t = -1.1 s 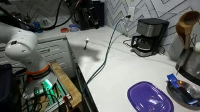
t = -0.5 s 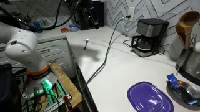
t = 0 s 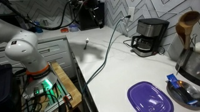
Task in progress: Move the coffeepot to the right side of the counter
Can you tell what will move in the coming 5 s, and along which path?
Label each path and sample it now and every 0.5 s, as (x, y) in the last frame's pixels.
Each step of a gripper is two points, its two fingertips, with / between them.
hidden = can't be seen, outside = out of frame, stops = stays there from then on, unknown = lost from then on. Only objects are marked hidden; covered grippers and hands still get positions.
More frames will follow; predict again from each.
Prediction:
glass coffeepot with black handle: (142, 43) (142, 43) (142, 43) (142, 43) (142, 43) (142, 43) (142, 43) (142, 43) (142, 43) (140, 43) (137, 42)
gripper: (102, 28)/(98, 26) (113, 30)/(111, 27) (122, 33)/(119, 30) (129, 36)/(125, 32) (134, 38)/(130, 34) (137, 39)/(133, 36) (138, 40)/(134, 36) (139, 40)/(137, 38) (139, 39)/(137, 37) (136, 38)/(135, 37) (132, 37)/(131, 36)

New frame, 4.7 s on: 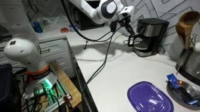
glass coffeepot with black handle: (139, 43) (134, 42) (134, 43) (135, 44) (136, 46) (141, 54) (142, 62) (144, 67) (148, 66) (150, 69) (152, 70)
gripper: (135, 38)/(134, 37) (131, 37)/(130, 35) (127, 37)/(126, 35) (128, 36)/(127, 35) (130, 38)/(130, 37) (134, 45)/(135, 43) (134, 52)/(136, 50) (136, 57)/(138, 55) (140, 56)/(142, 54) (143, 60)/(144, 57) (145, 61)/(147, 59)

